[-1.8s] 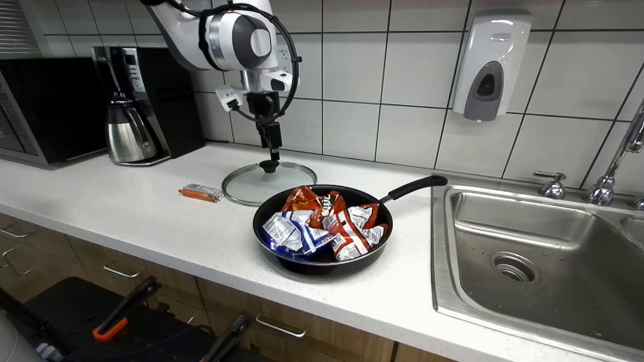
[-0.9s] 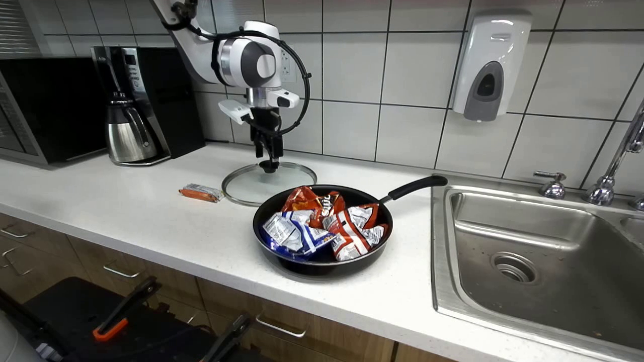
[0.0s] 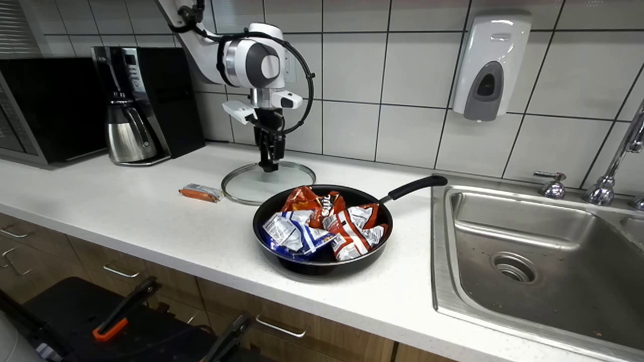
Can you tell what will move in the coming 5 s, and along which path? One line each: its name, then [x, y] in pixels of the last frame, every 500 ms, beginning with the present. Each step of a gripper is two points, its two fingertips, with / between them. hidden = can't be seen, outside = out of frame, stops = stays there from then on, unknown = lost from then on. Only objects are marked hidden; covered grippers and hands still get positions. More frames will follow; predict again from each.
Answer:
glass lid with black knob: [269, 183] [270, 182] [274, 178] [277, 170] [279, 162] [282, 153] [283, 152] [283, 154] [283, 157] [287, 162] [296, 171]
gripper: [274, 171]/[265, 163] [275, 170]/[266, 163] [279, 166]/[270, 159] [283, 159]/[273, 152] [284, 151]/[274, 145] [286, 141]/[275, 135] [288, 139]/[277, 133] [287, 140]/[277, 134] [288, 140]/[277, 134] [292, 144]/[280, 137] [301, 152]/[288, 144]

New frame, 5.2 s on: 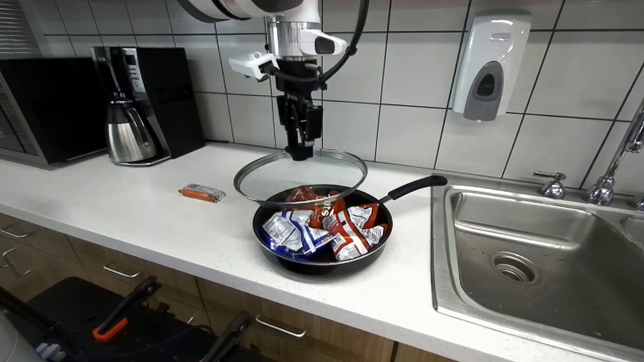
glass lid with black knob: [301, 176] [311, 188] [315, 198] [319, 206] [322, 213] stops
gripper: [307, 157]/[293, 149] [318, 169]/[303, 159] [321, 179]/[306, 168] [326, 187]/[311, 175] [330, 194]/[315, 182] [331, 200]/[317, 187] [331, 201]/[318, 188] [330, 201]/[318, 187] [330, 200]/[317, 187] [330, 202]/[316, 186] [330, 195]/[310, 176]

